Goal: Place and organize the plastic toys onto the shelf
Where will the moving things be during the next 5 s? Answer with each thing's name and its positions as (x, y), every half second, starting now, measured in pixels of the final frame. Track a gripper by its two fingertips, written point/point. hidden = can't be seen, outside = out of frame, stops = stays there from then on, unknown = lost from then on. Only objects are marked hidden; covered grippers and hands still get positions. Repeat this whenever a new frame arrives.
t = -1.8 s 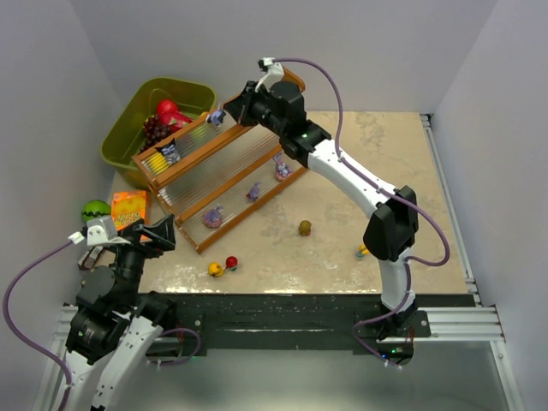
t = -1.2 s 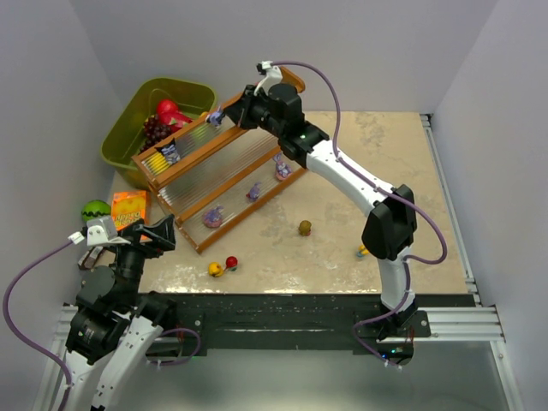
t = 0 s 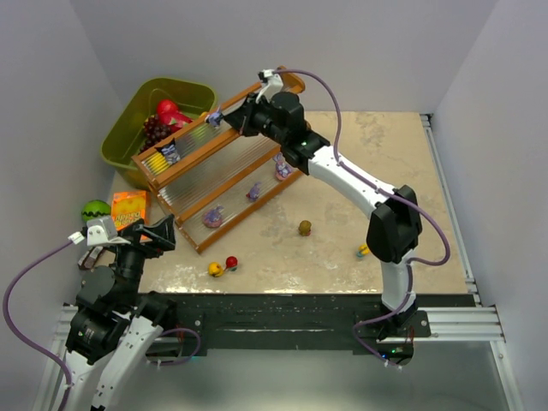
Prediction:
robot's left gripper: (142, 219)/(170, 214) (142, 219)/(170, 214) (143, 218)/(171, 212) (125, 221)/(154, 212) (127, 222)/(157, 213) (130, 222)/(160, 214) (131, 222)/(161, 214) (131, 222)/(161, 214) (131, 222)/(161, 214) (131, 222)/(161, 214) (126, 227)/(155, 215)
robot's right gripper: (226, 117)/(226, 117) (227, 113)/(227, 113) (259, 136)/(273, 133) (283, 199)/(308, 190) (254, 253)/(271, 235) (232, 282)/(250, 262) (222, 265)/(241, 255) (223, 265)/(239, 258) (222, 263)/(234, 258) (224, 262)/(236, 257) (212, 231)/(225, 224)

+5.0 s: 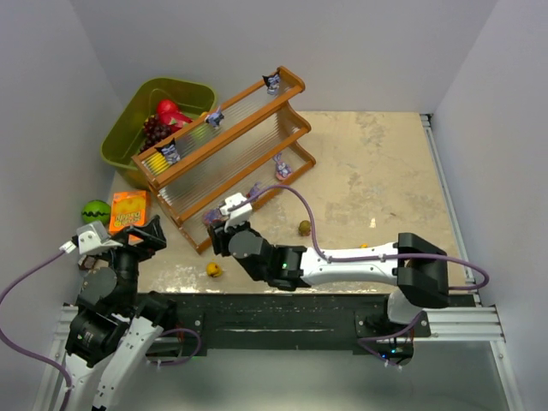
robot's right gripper: (210, 227)/(223, 220) (190, 199)/(202, 192) (180, 198)/(191, 190) (180, 195)/(191, 188) (180, 193)/(192, 187) (177, 195)/(195, 185) (180, 201)/(201, 189) (183, 194)/(206, 180) (215, 248)/(238, 227) (211, 284)/(236, 263) (206, 284)/(229, 268)

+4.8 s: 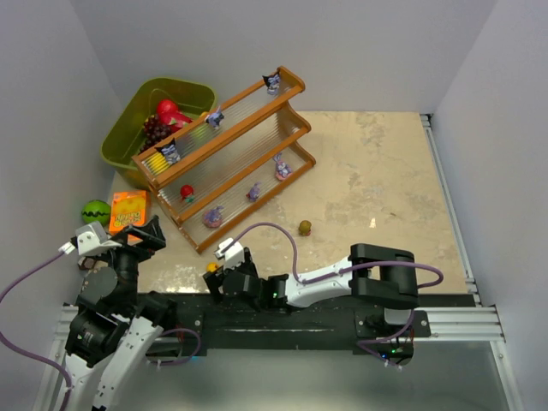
robot's right gripper: (208, 283)/(232, 266) (200, 280)/(221, 268) (198, 273)/(216, 264) (204, 269)/(215, 264) (215, 232)/(227, 227) (214, 194)/(226, 186) (215, 182)/(225, 175) (214, 176)/(225, 168) stops

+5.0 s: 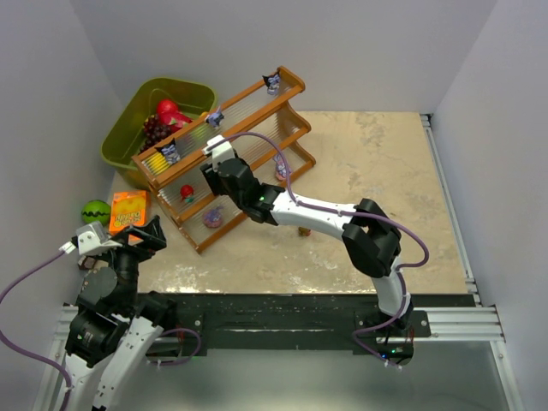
robot's right gripper: (212, 175)/(226, 166) (211, 177)/(232, 164) (224, 175)/(249, 161) (287, 216)/(312, 208) (315, 223)/(321, 223) (312, 236)/(312, 236) (298, 229)/(298, 229) (289, 228)/(302, 229) (290, 227)/(313, 225) (286, 219)/(306, 216) (290, 217)/(303, 215)

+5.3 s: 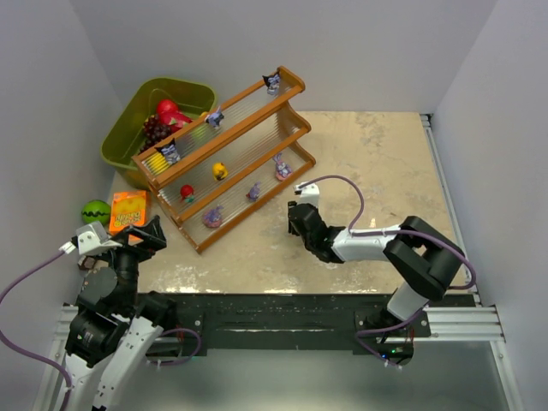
robot's right gripper: (292, 216)/(302, 215) (276, 179)/(287, 177) (257, 153)/(267, 151) (249, 153)/(259, 150) (244, 149)/(255, 146) (244, 148)/(254, 145) (243, 148)/(256, 144) (239, 152)/(260, 146) (240, 150)/(264, 143) (274, 167)/(297, 164) (338, 203)/(365, 214)

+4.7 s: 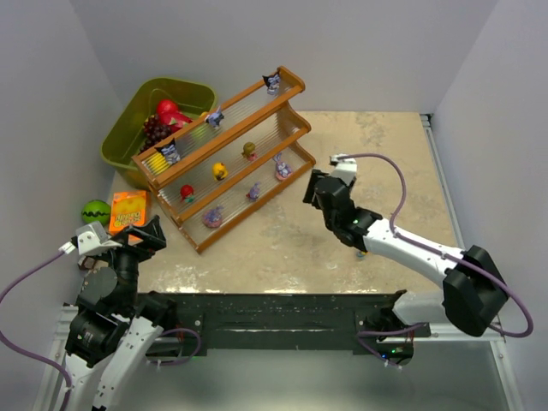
yellow and blue figurine: (363, 252) hidden hidden hidden hidden hidden hidden hidden hidden (295, 225) (295, 225)
robot's right gripper: (310, 185)/(331, 189) (351, 213)/(376, 229) (356, 228)/(374, 248) (352, 235)/(365, 252) (349, 237)/(355, 244) (308, 227)/(315, 233) (283, 218)/(298, 228) (273, 216)/(296, 227) (279, 227)/(306, 223) (276, 222)/(296, 207) (284, 230)/(299, 215)

